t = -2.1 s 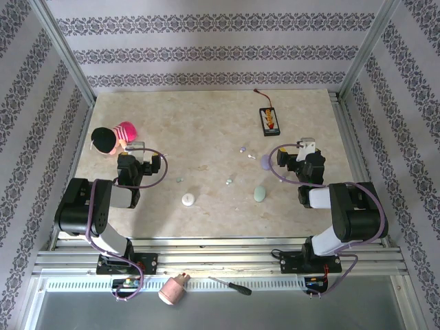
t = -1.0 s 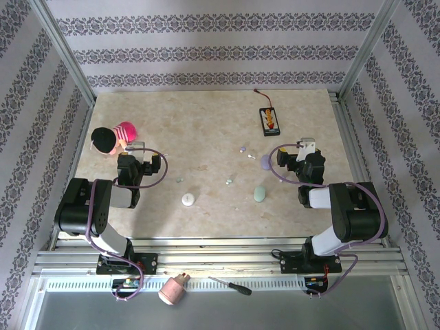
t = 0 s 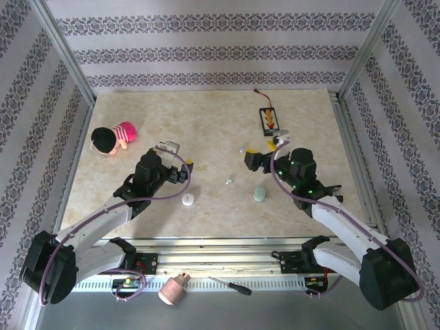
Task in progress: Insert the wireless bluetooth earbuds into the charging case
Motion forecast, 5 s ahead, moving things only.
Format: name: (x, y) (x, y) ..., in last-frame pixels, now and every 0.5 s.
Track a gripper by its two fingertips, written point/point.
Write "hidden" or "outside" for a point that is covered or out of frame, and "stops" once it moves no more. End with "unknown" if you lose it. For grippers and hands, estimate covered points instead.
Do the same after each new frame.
white charging case: (188, 199) (188, 199) (188, 199) hidden hidden hidden hidden (199, 195) (200, 189) (200, 183) (201, 177)
robot's left gripper: (165, 150)/(188, 160) (151, 173)/(175, 171) (136, 174)/(158, 165) (127, 178)/(148, 166) (126, 180)/(147, 168) (125, 180)/(147, 169) (128, 180)/(150, 170) (148, 179)/(167, 171) (177, 184)/(190, 178) (194, 185)/(198, 182) (196, 182)/(198, 182)
robot's right gripper: (246, 150)/(267, 143) (207, 188)/(221, 171) (179, 196)/(197, 182) (181, 201)/(197, 191) (187, 203)/(200, 194) (189, 201)/(198, 195) (194, 197)/(201, 189) (202, 200)/(206, 192) (201, 188)/(204, 179) (199, 188)/(202, 179) (199, 190)/(206, 173)

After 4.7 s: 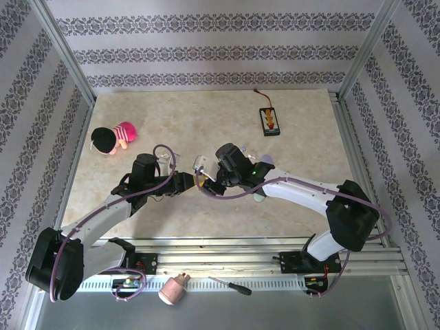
white charging case: (201, 181) (202, 174) (202, 169) (204, 169) (206, 170) (207, 171) (206, 174) (205, 176) (206, 176) stops
robot's left gripper: (196, 183)/(198, 182) (196, 177)/(197, 177) (200, 170)/(201, 173) (203, 171)/(203, 173) (202, 169)/(203, 177) (201, 169)/(205, 185) (208, 178)/(211, 190) (210, 179)/(211, 184) stops
robot's right gripper: (199, 186)/(203, 178) (206, 187)/(214, 168) (215, 173)/(217, 161) (210, 172)/(211, 165) (210, 171)/(210, 169) (214, 171)/(214, 169) (211, 178)/(211, 177) (210, 179)/(211, 177) (209, 179)/(212, 169) (211, 170)/(216, 159) (218, 157)/(230, 139)

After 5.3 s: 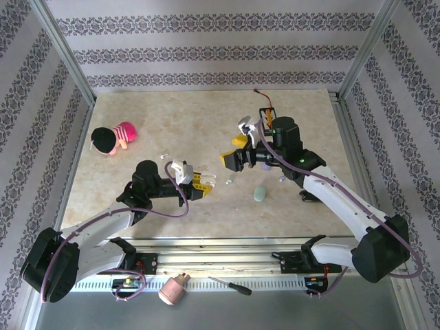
robot's right gripper: (220, 156)/(231, 143) (213, 175)/(216, 165) (213, 176)/(215, 167) (219, 170)/(224, 157) (239, 148)/(251, 141) (248, 153)/(257, 147) (248, 156)/(254, 150) (249, 158)/(254, 153) (249, 158)/(253, 154) (250, 158)/(253, 155) (247, 159)/(251, 157)

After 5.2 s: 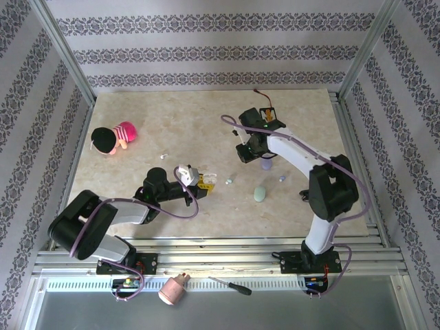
white charging case: (210, 179) (210, 169) (210, 159) hidden hidden hidden hidden (207, 157) (187, 147) (162, 134) (132, 124)
first white earbud: hidden hidden (213, 153) hidden hidden hidden hidden hidden hidden hidden (134, 124)
robot's left gripper: (211, 181)/(213, 185) (213, 167)/(215, 171) (212, 159)/(214, 163) (212, 158)/(214, 162) (211, 158)/(214, 161) (211, 158)/(214, 161) (211, 158)/(213, 161) (211, 159)/(213, 162) (206, 161)/(209, 164) (173, 143)/(177, 145) (134, 126)/(139, 127)
robot's right gripper: (244, 157)/(247, 156) (232, 150)/(235, 149) (216, 150)/(219, 149) (210, 154)/(213, 153) (209, 155)/(212, 154) (205, 157)/(215, 153) (207, 155)/(220, 149) (210, 154)/(224, 149) (209, 155)/(223, 148) (211, 154)/(226, 150) (178, 159)/(192, 152)

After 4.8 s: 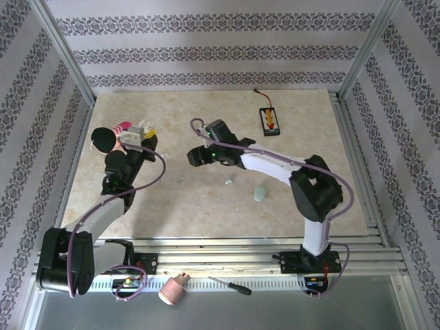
white charging case: (146, 126) (130, 125) (129, 126) (130, 127) (130, 127) (131, 128) (133, 129) (136, 133) (144, 148) (146, 153) (146, 153)
first white earbud: (148, 127) (132, 125) (131, 126) (132, 126) (132, 126) (133, 127) (135, 129) (138, 133) (146, 148) (148, 153) (148, 153)
second white earbud: (164, 156) hidden hidden hidden hidden hidden hidden hidden hidden (219, 180) (219, 180)
robot's left gripper: (148, 129)/(153, 130) (130, 128)/(134, 127) (130, 130)/(135, 130) (133, 130)/(137, 130) (133, 130)/(137, 130) (133, 130)/(137, 130) (135, 130)/(139, 130) (138, 137)/(142, 137) (146, 151)/(150, 151) (148, 154)/(152, 156) (147, 154)/(151, 156)
robot's right gripper: (191, 157)/(205, 152) (165, 159)/(177, 151) (157, 154)/(169, 146) (153, 158)/(164, 151) (158, 157)/(164, 153) (163, 157)/(165, 155) (179, 168)/(182, 165) (211, 178)/(215, 175) (216, 180)/(227, 171) (214, 178)/(224, 168) (213, 179)/(221, 169)

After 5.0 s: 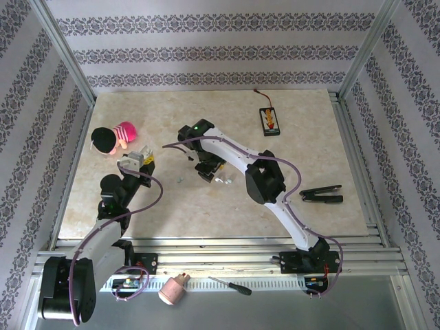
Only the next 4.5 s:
white charging case: (146, 153) (147, 153) (148, 153) (164, 155) (181, 158) (188, 157) (192, 156) (195, 155) stops
first white earbud: (148, 153) (149, 154) (149, 154) (166, 157) (183, 160) hidden hidden hidden hidden hidden
robot's left gripper: (147, 154)/(151, 156) (148, 155)/(152, 156) (149, 155)/(153, 156) (152, 156)/(156, 157) (180, 161)/(183, 164) (200, 159)/(203, 162) (204, 156)/(207, 159) stops
robot's right gripper: (213, 179)/(221, 169) (216, 184)/(221, 176) (216, 183)/(219, 178) (218, 179)/(221, 176) (221, 167)/(225, 165) (211, 153)/(215, 151) (202, 151)/(205, 149) stops

